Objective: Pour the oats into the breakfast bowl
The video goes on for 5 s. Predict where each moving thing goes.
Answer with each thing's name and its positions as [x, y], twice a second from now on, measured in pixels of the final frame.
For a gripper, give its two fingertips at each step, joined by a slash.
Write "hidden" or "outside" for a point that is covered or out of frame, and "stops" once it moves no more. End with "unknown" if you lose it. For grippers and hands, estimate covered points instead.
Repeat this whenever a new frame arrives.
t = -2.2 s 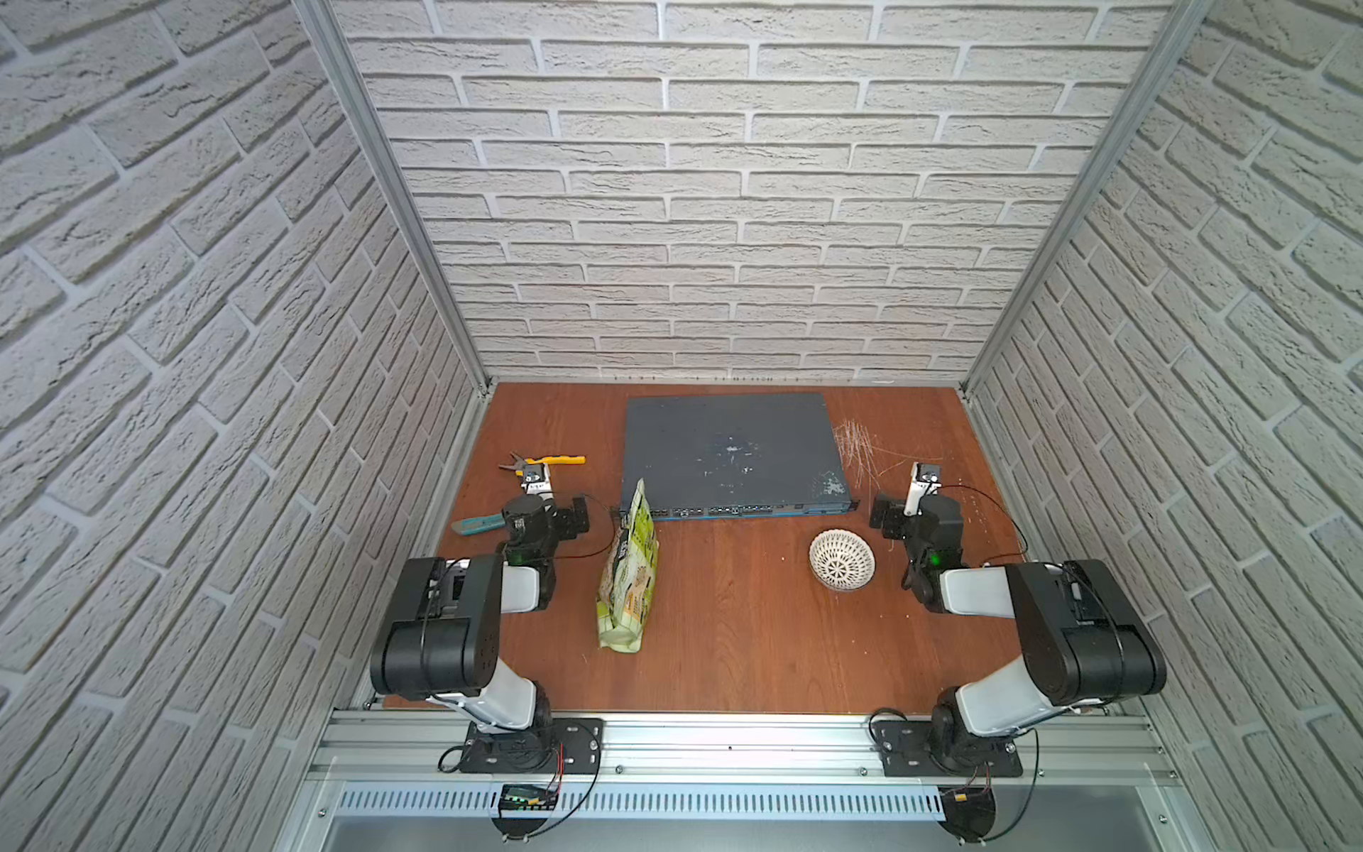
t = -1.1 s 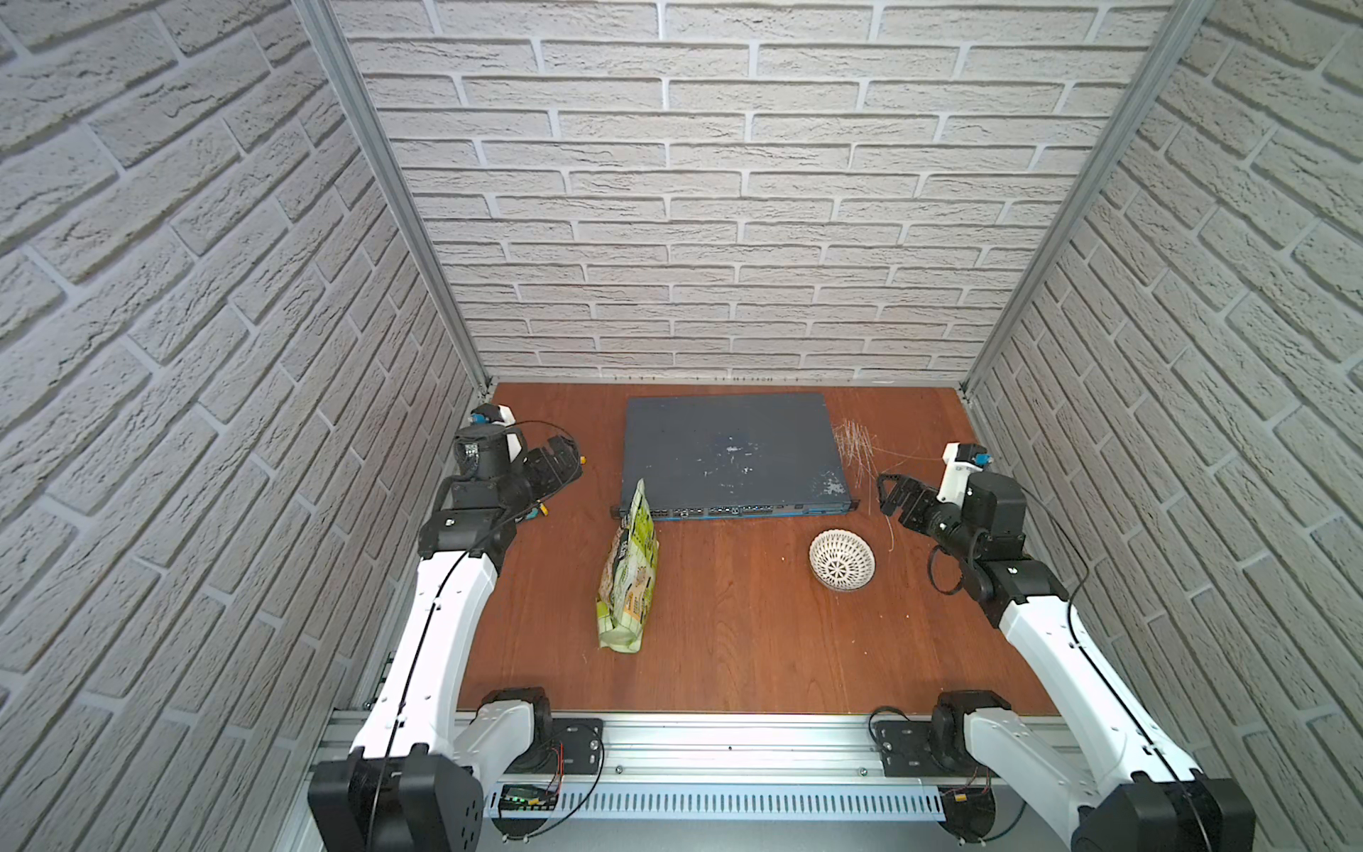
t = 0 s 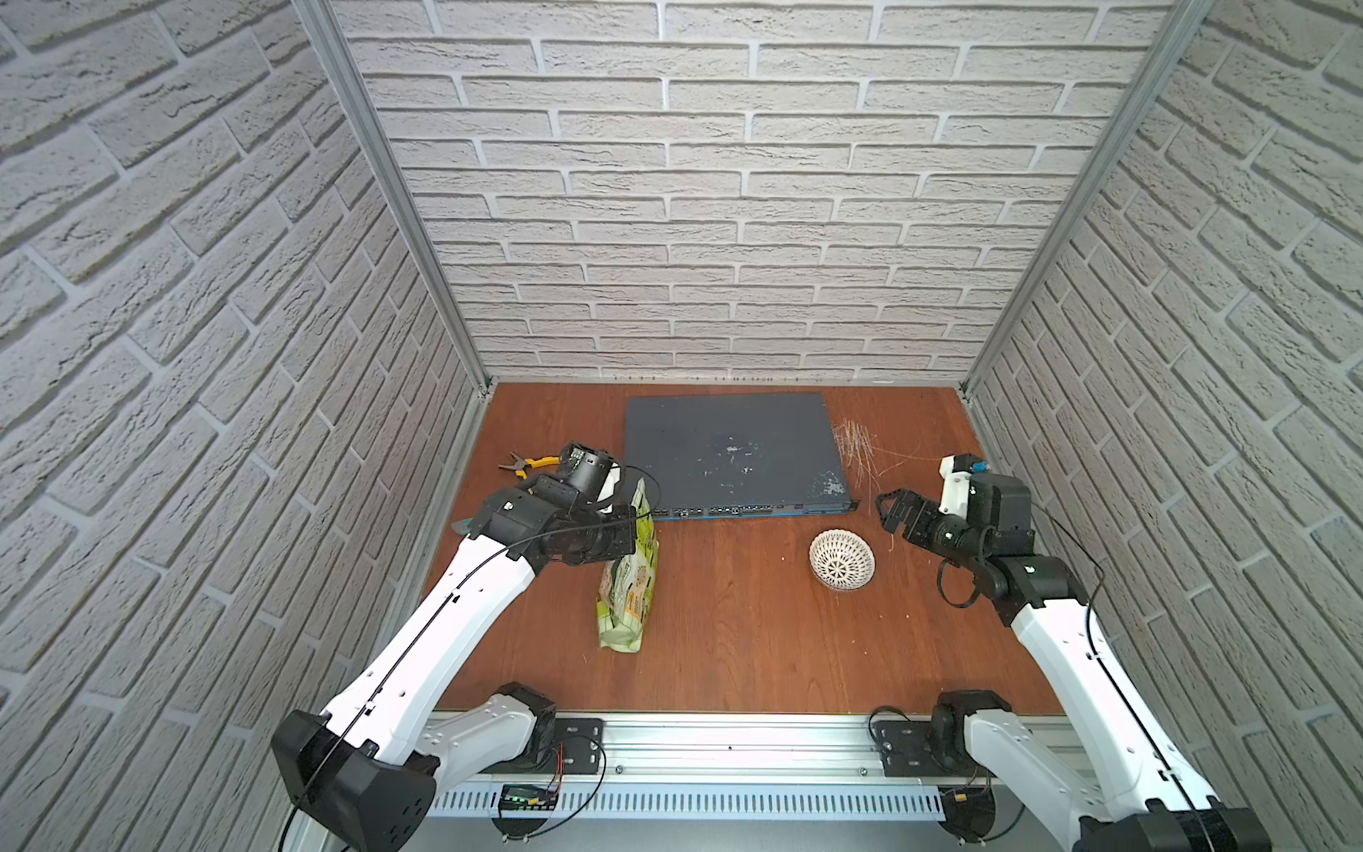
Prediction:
green oats bag: [628, 575] [676, 566] [712, 557] stops
robot's left gripper: [632, 541]/[634, 541] [692, 527]/[693, 527] [714, 502]/[728, 501] [686, 498]/[707, 494] [716, 509]/[734, 505] stops
robot's right gripper: [878, 500]/[921, 519] [859, 498]/[896, 517] [815, 499]/[850, 515] [758, 479]/[785, 491] [751, 484]/[778, 496] [749, 486]/[776, 497] [747, 488]/[776, 498] [745, 490]/[773, 500] [736, 494]/[764, 503] [725, 493]/[748, 500] [729, 498]/[740, 501]

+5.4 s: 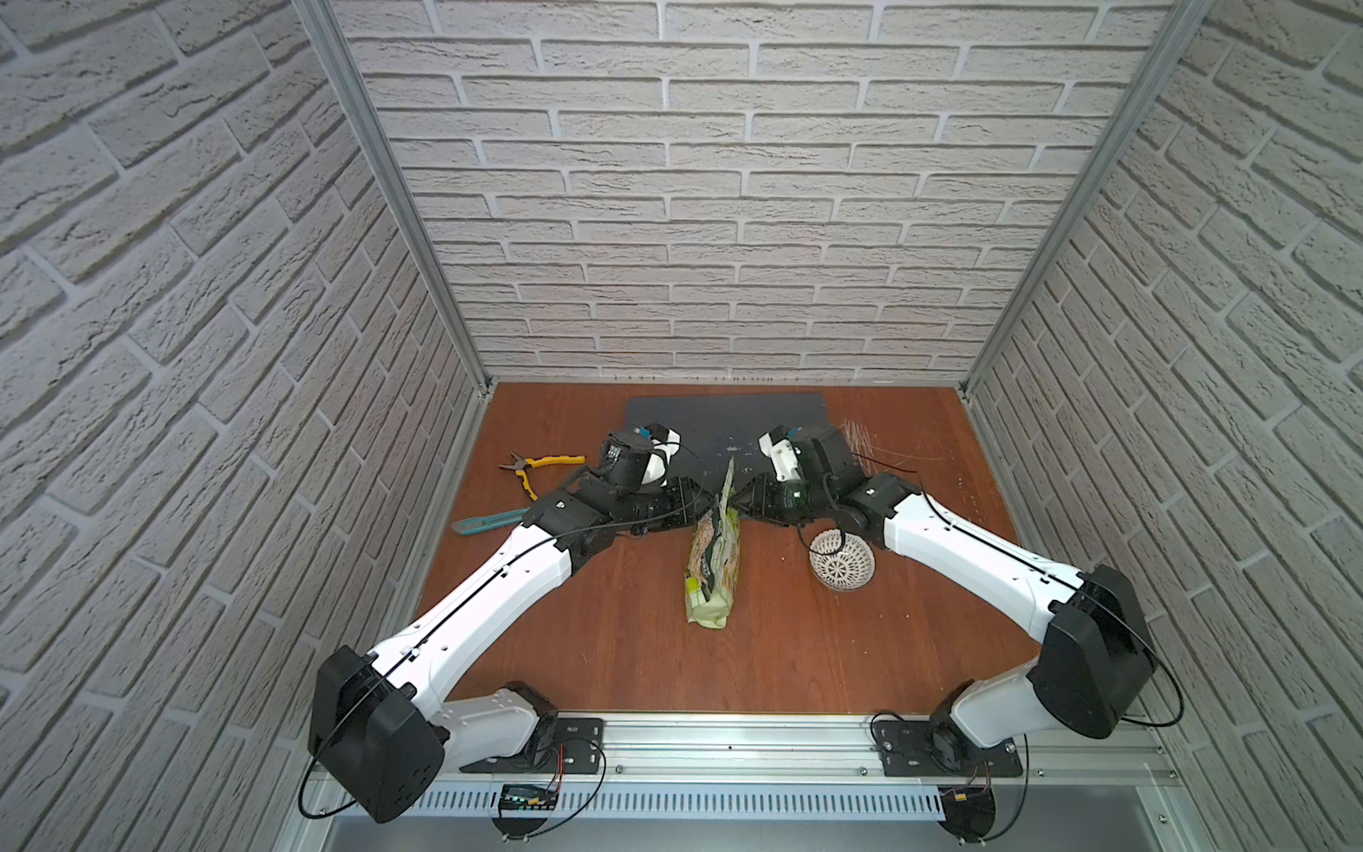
robot's left gripper: [701, 506]/[717, 503] [709, 511]/[722, 508] [716, 509]/[721, 508] [722, 510]/[726, 509] [725, 510]/[728, 510] [715, 507]/[727, 504] [716, 509]/[730, 506] [710, 506]/[728, 501] [719, 510]/[731, 507] stops
robot's right gripper: [730, 503]/[740, 506] [730, 502]/[740, 505] [729, 501]/[739, 504] [723, 510]/[739, 513] [720, 527]/[734, 528] [725, 533]/[735, 534] [724, 533]/[738, 535] [750, 503]/[766, 509] [745, 506]/[761, 512] [739, 510]/[754, 516] [729, 525]/[742, 529]

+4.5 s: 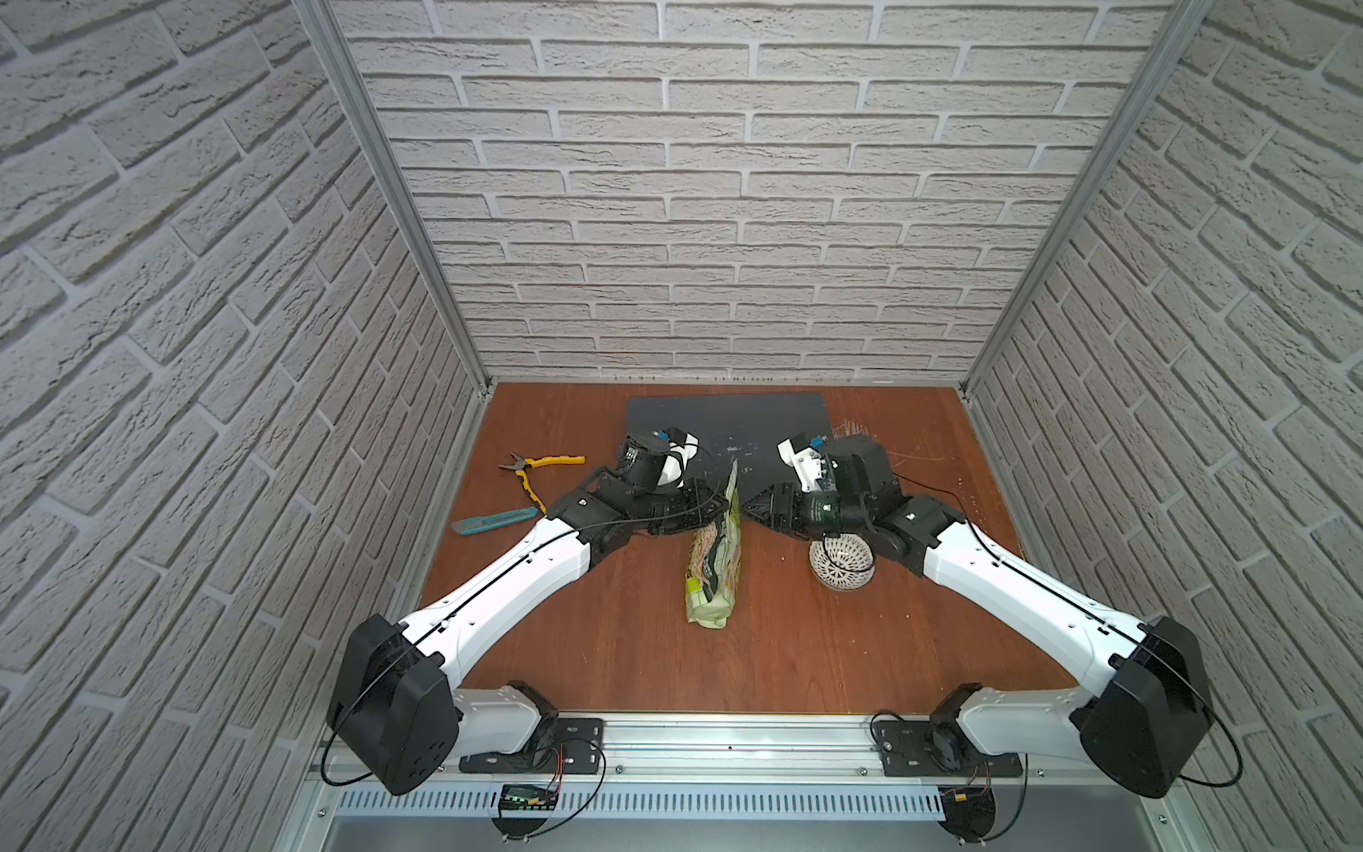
robot's right gripper: [739, 510]/[754, 516] [729, 525]/[742, 529] [726, 529]/[740, 533] [730, 533]/[743, 537] [729, 532]/[742, 535] [729, 532]/[742, 535] [728, 517]/[742, 521] [725, 515]/[737, 519] [719, 523]/[733, 527] stops

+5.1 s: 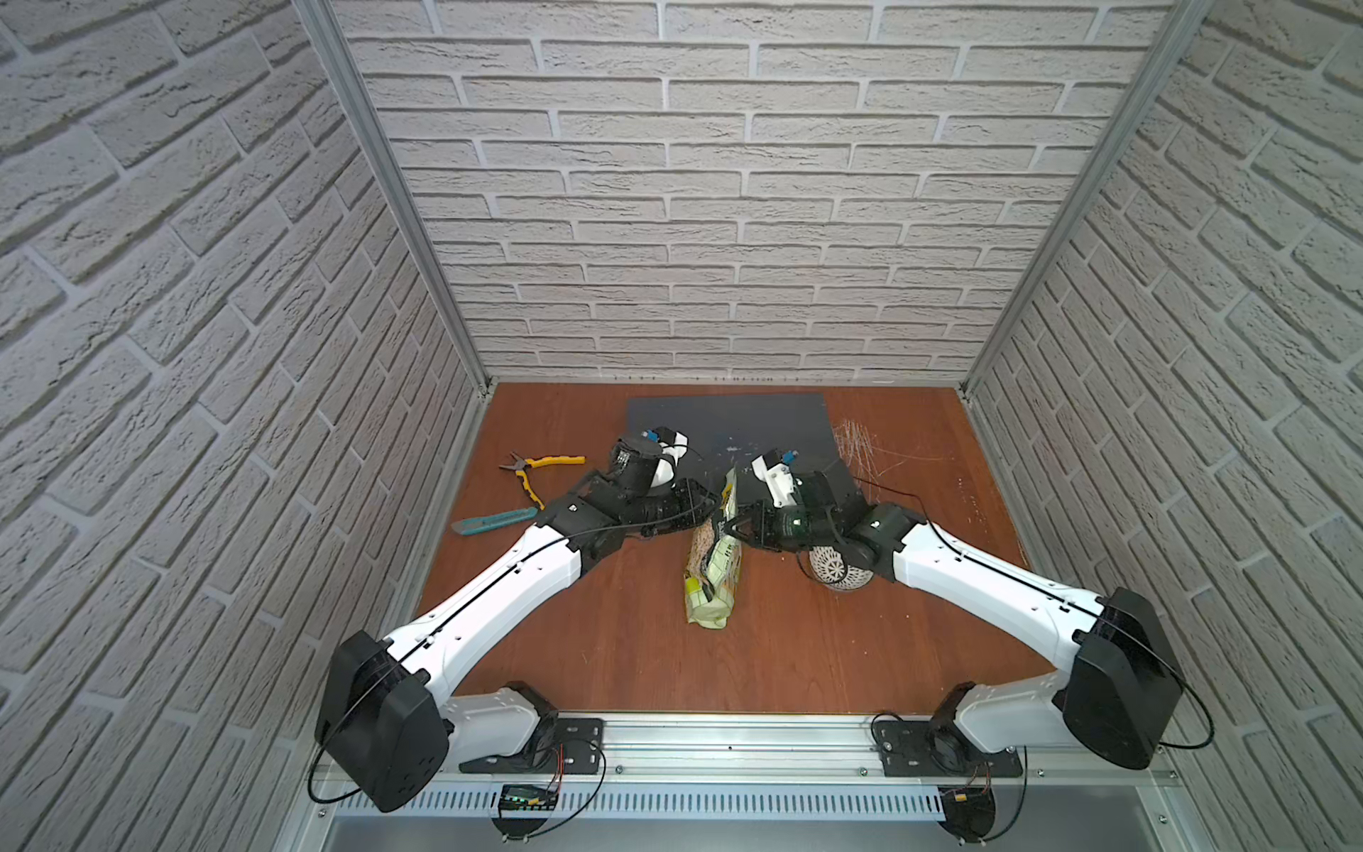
robot's left gripper: [713, 506]/[722, 503] [723, 511]/[726, 510] [725, 510]/[730, 508] [733, 510]/[735, 510] stops
robot's right gripper: [724, 530]/[729, 531] [724, 530]/[729, 531] [724, 530]/[729, 531] [724, 530]/[730, 531] [737, 527]/[751, 530] [742, 521]/[758, 524] [731, 522]/[748, 526] [745, 527]/[750, 528] [749, 504]/[763, 509] stops

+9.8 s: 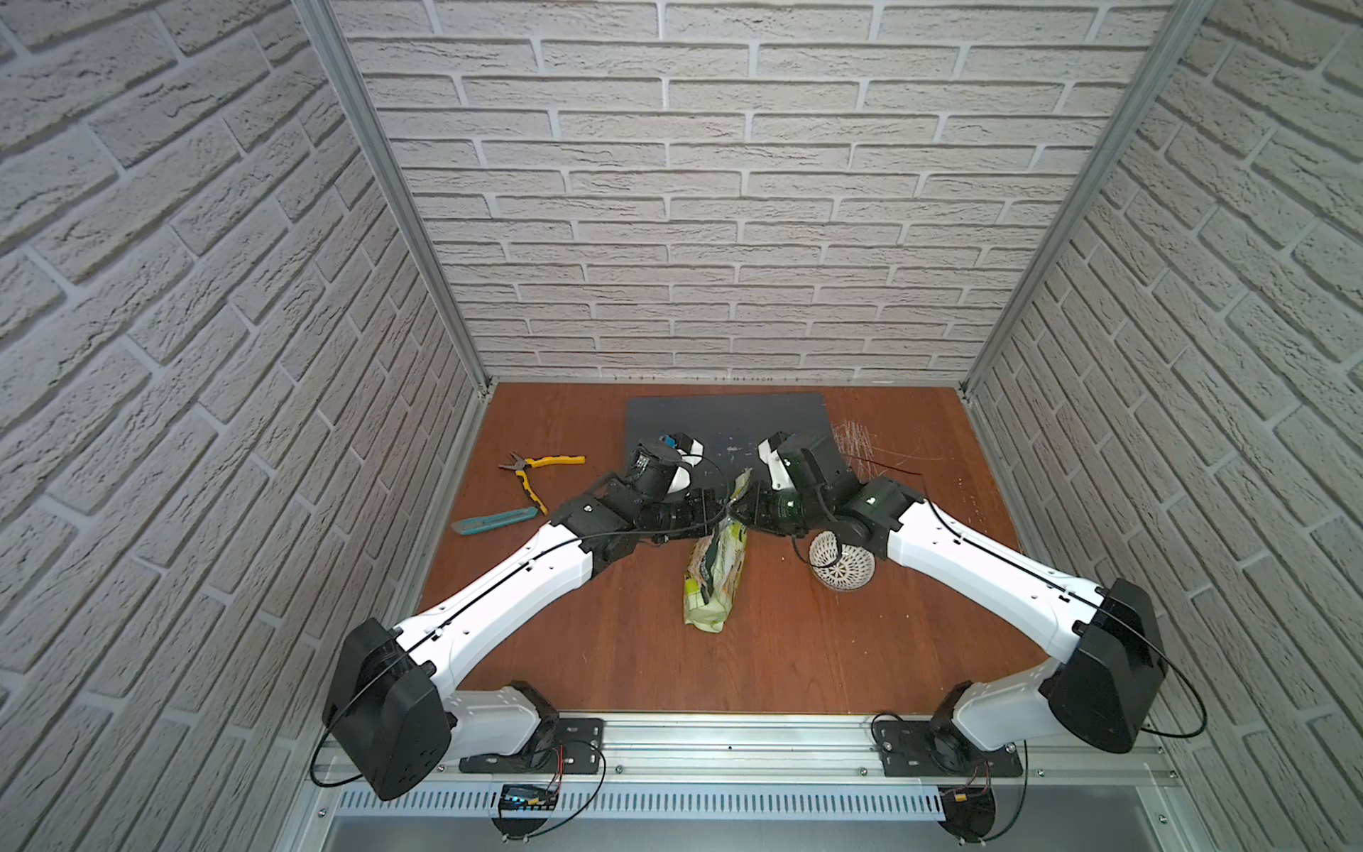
robot's left gripper: [725, 514]/[726, 514] [726, 515]/[727, 515] [727, 521]/[732, 521] [729, 520]/[730, 520] [694, 506]/[695, 506] [675, 514]/[676, 514] [665, 505]/[695, 504] [688, 481]/[723, 482] [706, 488]/[717, 489] [705, 489]/[706, 490] [681, 513]/[682, 513]
robot's right gripper: [731, 511]/[739, 514] [735, 514]/[735, 514] [735, 515]/[736, 515] [740, 518]/[741, 518] [772, 528]/[772, 528] [765, 492]/[765, 491] [745, 502]/[775, 490] [759, 531]/[796, 523] [740, 528]/[776, 528] [753, 521]/[754, 521] [748, 504]/[761, 499]

